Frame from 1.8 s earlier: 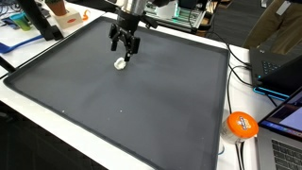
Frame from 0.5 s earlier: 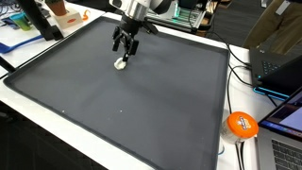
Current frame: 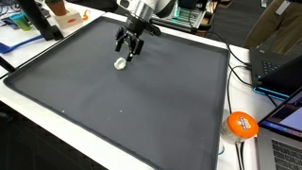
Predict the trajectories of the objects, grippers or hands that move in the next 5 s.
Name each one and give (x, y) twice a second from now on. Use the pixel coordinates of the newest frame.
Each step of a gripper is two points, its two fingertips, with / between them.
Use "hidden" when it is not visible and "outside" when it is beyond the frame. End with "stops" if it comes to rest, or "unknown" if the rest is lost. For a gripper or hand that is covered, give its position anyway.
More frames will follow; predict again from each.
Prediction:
gripper: (118, 52)/(129, 61) (119, 53)/(129, 62) (118, 50)/(127, 60) (100, 36)/(114, 45) (72, 13)/(90, 24) outside outside outside/(112, 1) (100, 32)/(123, 27) (104, 37)/(123, 28) (109, 45)/(128, 37)

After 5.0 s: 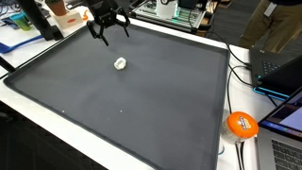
white putty lump: (120, 64) (120, 64) (120, 64) (120, 64) (121, 64) (123, 65) (126, 66) (123, 64) (126, 61) (132, 64) (134, 66)
gripper: (109, 45)/(128, 37) (112, 55)/(129, 50) (116, 61)/(130, 58) (117, 63)/(124, 62) (121, 63)/(122, 63) (129, 65)/(130, 65) (127, 65)/(132, 64) (119, 62)/(135, 59) (129, 58)/(147, 51) (132, 65)/(149, 56) (124, 68)/(142, 62)

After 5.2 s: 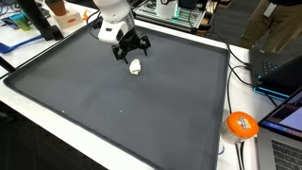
gripper: (128, 63)/(145, 56) (126, 51)/(145, 43) (118, 31)/(140, 27) (125, 6)/outside (126, 15)/(150, 12) (116, 40)/(136, 47) (116, 50)/(135, 57) (122, 52)/(139, 58) (122, 56)/(137, 64) (121, 57)/(136, 68) (120, 57)/(134, 69)

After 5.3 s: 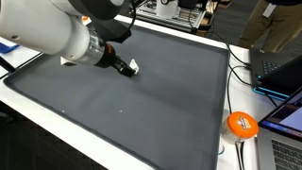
gripper: (119, 60)/(133, 72) (118, 65)/(133, 76) (118, 68)/(132, 79) (118, 70)/(133, 81) (118, 71)/(132, 81) (122, 67)/(137, 76) (121, 64)/(137, 74) (114, 58)/(131, 68) (116, 54)/(132, 64) (116, 54)/(133, 64) (118, 68)/(131, 80)

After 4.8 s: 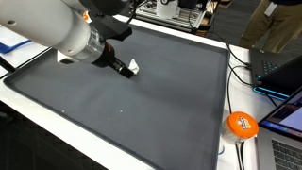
gripper: (117, 62)/(131, 74) (114, 66)/(126, 79) (115, 50)/(129, 61) (116, 48)/(129, 57) (122, 51)/(133, 60) (129, 47)/(138, 54) (127, 49)/(136, 56) (123, 45)/(135, 50) (139, 44)/(154, 48) (123, 41)/(135, 47) (122, 43)/(136, 50)

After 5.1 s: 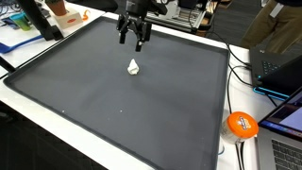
gripper: (123, 44)/(137, 51) (124, 46)/(140, 53) (130, 46)/(147, 54) (132, 46)/(147, 55) (136, 50)/(151, 59) (134, 55)/(148, 64) (132, 57)/(146, 66) (135, 49)/(152, 56) (111, 27)/(130, 36) outside/(126, 8) outside/(131, 1)

